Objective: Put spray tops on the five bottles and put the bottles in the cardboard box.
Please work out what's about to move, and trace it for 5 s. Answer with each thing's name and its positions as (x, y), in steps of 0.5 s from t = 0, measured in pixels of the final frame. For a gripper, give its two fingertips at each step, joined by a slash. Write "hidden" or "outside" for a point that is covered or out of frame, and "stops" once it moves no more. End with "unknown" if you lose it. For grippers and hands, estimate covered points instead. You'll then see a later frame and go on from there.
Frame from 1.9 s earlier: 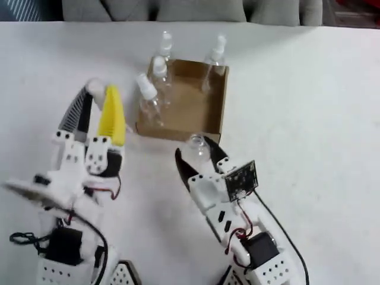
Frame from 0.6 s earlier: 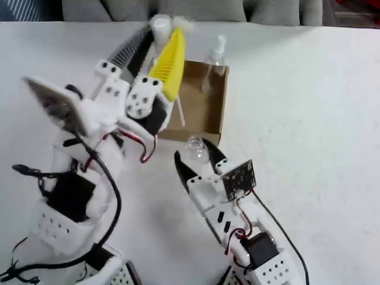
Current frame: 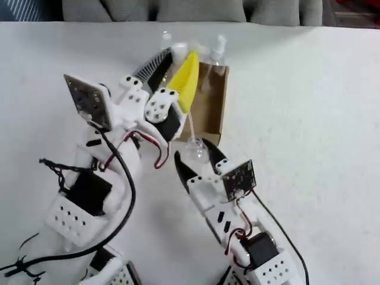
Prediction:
white spray top with tube: (185, 80) (186, 81) (190, 94) (181, 89) (170, 83) (168, 82) (174, 90) (181, 106) (187, 123) (190, 133) (194, 134)
left gripper: (171, 48)/(195, 52) (173, 49)/(197, 53) (178, 69)/(198, 72) (162, 61)/(188, 63) (152, 53)/(177, 56) (150, 52)/(176, 55) (158, 61)/(183, 64) (168, 82)/(191, 86) (178, 107)/(198, 112) (183, 119)/(202, 125) (179, 123)/(195, 131)

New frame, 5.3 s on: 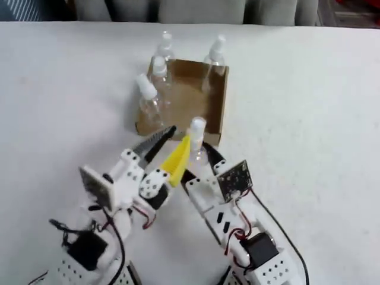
white spray top with tube: (197, 134) (217, 123) (223, 122) (221, 123) (220, 125) (220, 131) (225, 144) (230, 157) (235, 144) (227, 121) (226, 103)
clear plastic bottle: (195, 158) (211, 147) (216, 144) (214, 146) (212, 147) (211, 149) (212, 153) (213, 156) (215, 143) (212, 123) (212, 110)
left gripper: (175, 126)/(189, 135) (166, 139)/(170, 142) (197, 177)/(202, 181) (199, 178)/(203, 183) (200, 178)/(205, 185) (201, 179)/(206, 186) (201, 179)/(206, 187) (201, 179)/(207, 187) (194, 170)/(197, 173) (135, 153)/(140, 154) (117, 168)/(122, 172)
right gripper: (176, 154)/(201, 141) (194, 138)/(224, 131) (199, 133)/(231, 128) (196, 135)/(228, 130) (193, 137)/(226, 132) (192, 140)/(224, 133) (194, 144)/(221, 134) (195, 148)/(219, 135) (199, 133)/(223, 122) (198, 112)/(221, 104) (202, 99)/(225, 93)

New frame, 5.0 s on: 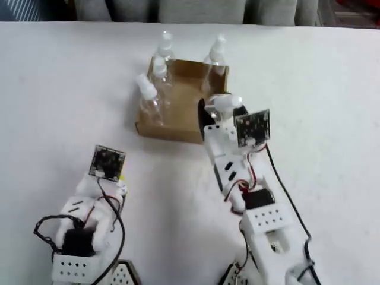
white spray top with tube: (226, 103) (220, 87) (217, 80) (217, 79) (219, 77) (220, 76) (223, 77) (226, 79) (229, 80) (232, 80) hidden
clear plastic bottle: (212, 110) (209, 101) (207, 97) (207, 98) (206, 98) (205, 99) (202, 100) (199, 102) (196, 105) (193, 107) (192, 108)
right gripper: (202, 99)/(225, 93) (199, 88)/(222, 83) (198, 84)/(221, 80) (198, 85)/(221, 81) (198, 86)/(222, 81) (198, 87)/(222, 81) (198, 88)/(226, 81) (198, 88)/(230, 80) (198, 89)/(231, 81) (197, 90)/(231, 82) (193, 101)/(224, 93)

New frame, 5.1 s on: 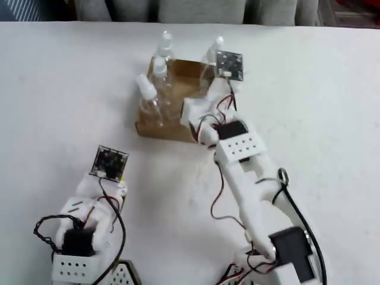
white spray top with tube: hidden (234, 80) (234, 80) (232, 80) (234, 80) (236, 80) (237, 80) (238, 79) (239, 74) (241, 75) (243, 76)
clear plastic bottle: (191, 108) (189, 109) (188, 109) (186, 109) (189, 109) (197, 108) (197, 108) (199, 107) (203, 103) (208, 102) (212, 101)
right gripper: (192, 103)/(223, 96) (186, 99)/(215, 106) (184, 99)/(212, 108) (183, 100)/(210, 109) (186, 97)/(213, 109) (192, 90)/(218, 106) (192, 90)/(219, 106) (193, 89)/(220, 106) (195, 88)/(222, 105) (199, 88)/(225, 105) (202, 88)/(229, 105)

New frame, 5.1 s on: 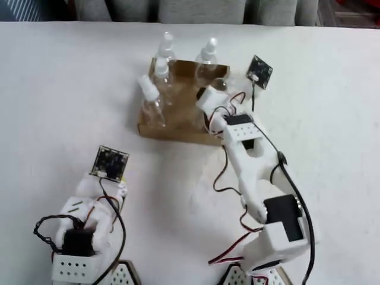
white spray top with tube: (243, 76) (262, 79) (278, 91) (283, 105) stops
clear plastic bottle: (213, 101) (231, 103) (241, 106) hidden hidden hidden hidden hidden hidden hidden hidden
left gripper: (118, 169)/(123, 173) (118, 169)/(123, 173) (118, 169)/(123, 173) (118, 169)/(123, 173) (118, 169)/(123, 173) (118, 169)/(123, 173) (118, 169)/(123, 173) (119, 170)/(124, 174) (121, 171)/(126, 175) (121, 171)/(126, 175) (135, 170)/(140, 173)
right gripper: (202, 88)/(229, 105) (222, 89)/(249, 107) (245, 112)/(272, 125) (266, 152)/(292, 157) (273, 169)/(298, 174) (277, 174)/(303, 180) (281, 179)/(307, 185) (279, 176)/(305, 182) (275, 171)/(300, 177) (273, 170)/(298, 176) (292, 179)/(314, 188)

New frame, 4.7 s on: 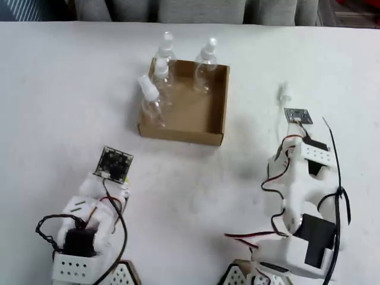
left gripper: (121, 171)/(126, 175) (144, 169)/(149, 172) (173, 163)/(178, 167) (202, 157)/(207, 161) (239, 147)/(244, 152) (276, 134)/(282, 140) (262, 130)/(268, 136) (236, 134)/(241, 140) (175, 158)/(180, 164) (159, 182)/(164, 188) (156, 187)/(160, 192)
right gripper: (273, 170)/(297, 176) (305, 184)/(325, 197) outside outside outside outside outside outside (358, 126)/(374, 141) (298, 98)/(320, 104) (280, 96)/(302, 100)

